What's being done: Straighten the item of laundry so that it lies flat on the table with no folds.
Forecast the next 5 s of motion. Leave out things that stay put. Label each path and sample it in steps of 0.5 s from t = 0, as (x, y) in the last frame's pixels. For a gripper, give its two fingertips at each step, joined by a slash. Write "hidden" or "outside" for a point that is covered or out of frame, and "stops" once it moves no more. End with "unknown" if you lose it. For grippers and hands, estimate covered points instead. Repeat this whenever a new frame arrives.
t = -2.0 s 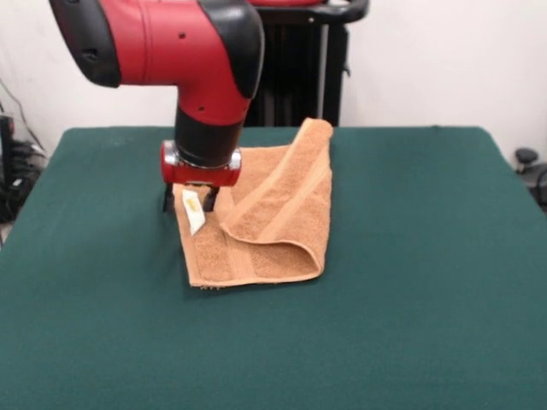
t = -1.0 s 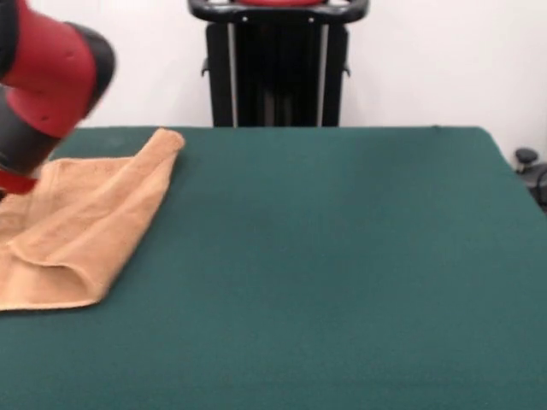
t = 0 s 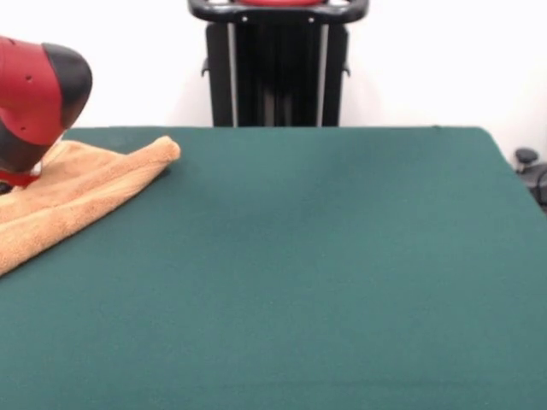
orange towel: (36, 209) (38, 208) (41, 206) (49, 202) (72, 196) (81, 194) (107, 190) (117, 187) (120, 186) (136, 186) (156, 185)
robot gripper: (0, 196)/(0, 204) (0, 190)/(0, 199) (0, 178)/(19, 187) (5, 168)/(49, 171) (53, 166)/(93, 169) (68, 164)/(106, 168) (104, 161)/(138, 167) (126, 158)/(148, 169) (139, 155)/(153, 169) (160, 155)/(172, 170) (184, 152)/(202, 166)

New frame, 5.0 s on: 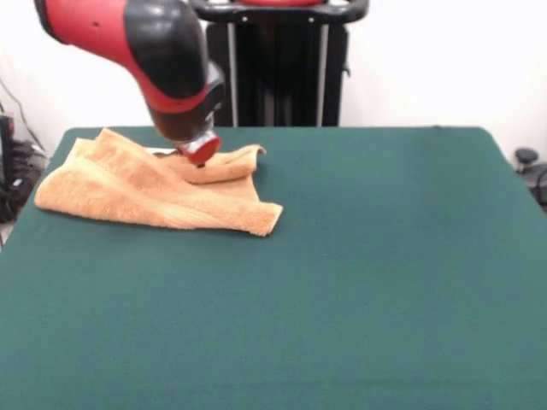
robot gripper: (183, 155)/(201, 169) (197, 126)/(214, 141) (180, 103)/(195, 119) (168, 108)/(181, 123) (147, 122)/(160, 137) (123, 142)/(135, 159) (115, 153)/(129, 170) (106, 160)/(124, 176) (96, 165)/(117, 181) (84, 169)/(108, 184) (66, 173)/(84, 185)

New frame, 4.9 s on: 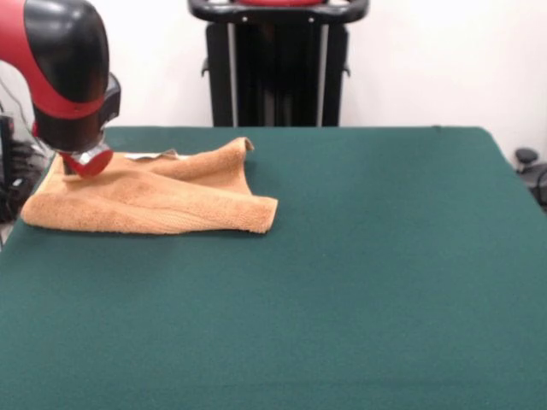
robot gripper: (69, 174)/(90, 186) (53, 167)/(63, 182) (47, 161)/(64, 181) (45, 159)/(66, 181) (48, 163)/(69, 184) (47, 151)/(68, 172) (50, 138)/(73, 160) (55, 139)/(79, 162) (47, 147)/(73, 171) (45, 156)/(72, 181) (50, 165)/(79, 190)

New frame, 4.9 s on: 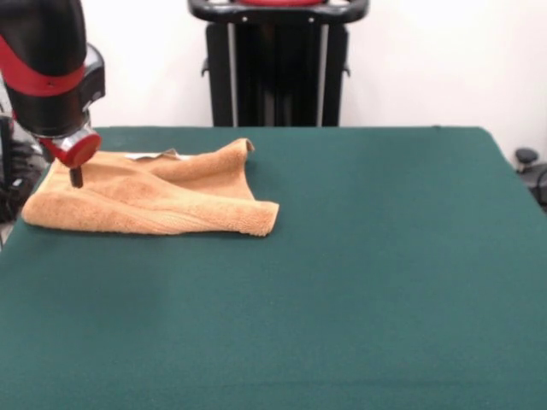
robot gripper: (50, 162)/(78, 188) (53, 176)/(82, 200) (67, 189)/(97, 211) (72, 168)/(99, 190) (76, 153)/(102, 174) (79, 163)/(105, 180) (79, 167)/(106, 181) (79, 167)/(106, 181) (79, 167)/(107, 181) (85, 168)/(109, 181) (97, 176)/(105, 179)

